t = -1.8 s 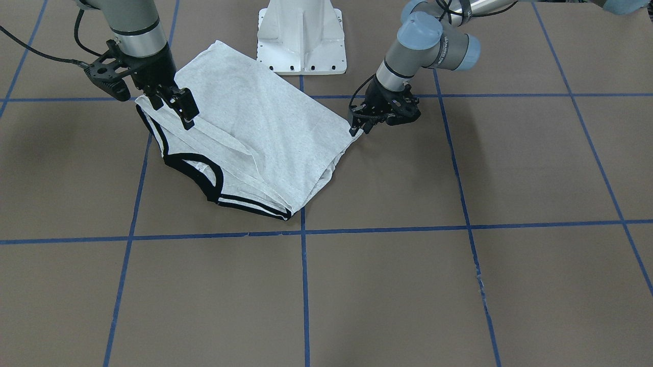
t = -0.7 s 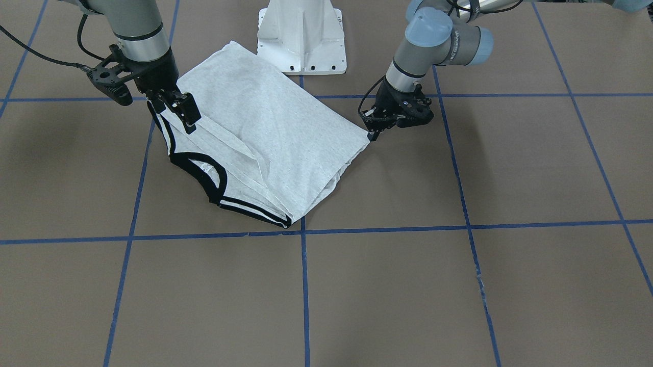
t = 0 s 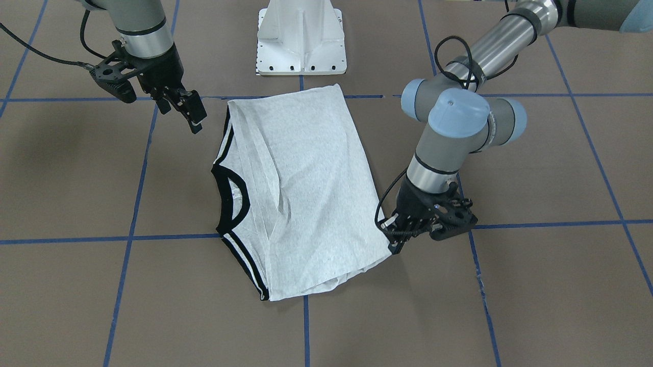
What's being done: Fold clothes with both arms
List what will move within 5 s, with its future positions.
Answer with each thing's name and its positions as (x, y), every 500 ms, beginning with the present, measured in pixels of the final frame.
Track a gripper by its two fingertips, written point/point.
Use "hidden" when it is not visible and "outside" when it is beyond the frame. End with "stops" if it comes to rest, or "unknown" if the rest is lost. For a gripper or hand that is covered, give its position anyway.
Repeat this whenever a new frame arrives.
grey T-shirt with black trim: (298, 193) (306, 210) stops
robot's left gripper: (393, 250)/(392, 251) (385, 305)/(376, 308) (393, 254)/(377, 256) (398, 236)/(382, 237) (398, 235)/(382, 236) (397, 234)/(381, 235) (397, 230)/(381, 231) (399, 224)/(383, 225) stops
robot's right gripper: (197, 131)/(168, 113) (209, 133)/(180, 117) (251, 135)/(219, 126) (274, 124)/(239, 125) (281, 115)/(248, 120) (273, 120)/(241, 126) (239, 112)/(205, 117) (265, 114)/(231, 111) (283, 126)/(258, 114) (281, 124)/(259, 111) (277, 126)/(263, 117)

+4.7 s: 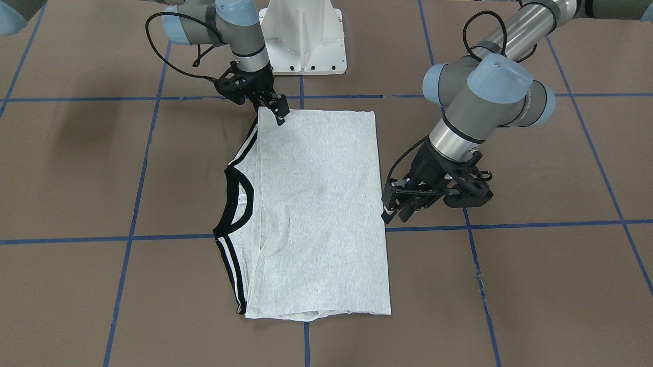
grey T-shirt with black trim: (307, 212) (306, 209) (306, 207) (305, 204) (305, 202) (305, 202) (305, 202) (305, 202) (305, 202) (305, 184) (304, 165)
robot's left gripper: (400, 220)/(384, 221) (403, 220)/(387, 221) (398, 207)/(382, 208) (365, 138)/(351, 139) (370, 111)/(356, 115) (371, 107)/(358, 113) (372, 111)/(361, 116) (368, 110)/(361, 112) (364, 109)/(364, 109) (357, 83)/(356, 83) (355, 46)/(354, 46)
robot's right gripper: (281, 124)/(259, 111) (273, 124)/(268, 121) (274, 116)/(272, 115) (271, 111)/(269, 110) (271, 109)/(269, 108) (271, 109)/(269, 108) (271, 109)/(269, 107) (271, 109)/(269, 107) (270, 109)/(267, 107) (262, 98)/(260, 97) (260, 65)/(258, 64)

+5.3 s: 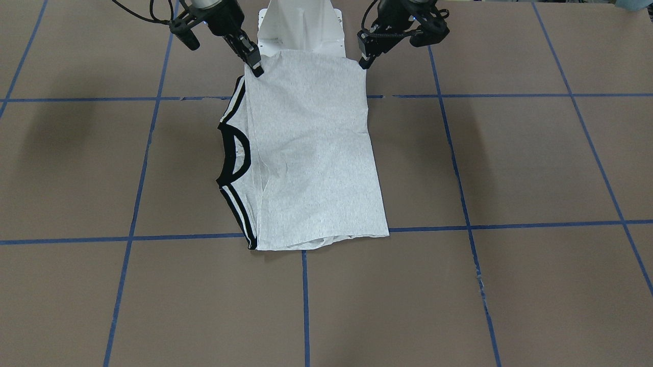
grey T-shirt with black trim: (304, 155) (306, 175) (307, 194) stops
robot's left gripper: (363, 70)/(362, 70) (379, 139)/(378, 140) (381, 171)/(380, 171) (387, 199)/(384, 199) (420, 241)/(397, 247) (436, 235)/(410, 234) (520, 233)/(491, 223) (621, 236)/(584, 223) outside/(640, 186) outside outside
robot's right gripper: (260, 77)/(259, 75) (267, 133)/(265, 131) (272, 169)/(269, 166) (276, 213)/(262, 199) (247, 260)/(218, 237) (176, 273)/(143, 254) (85, 265)/(45, 253) (1, 238)/outside outside outside outside

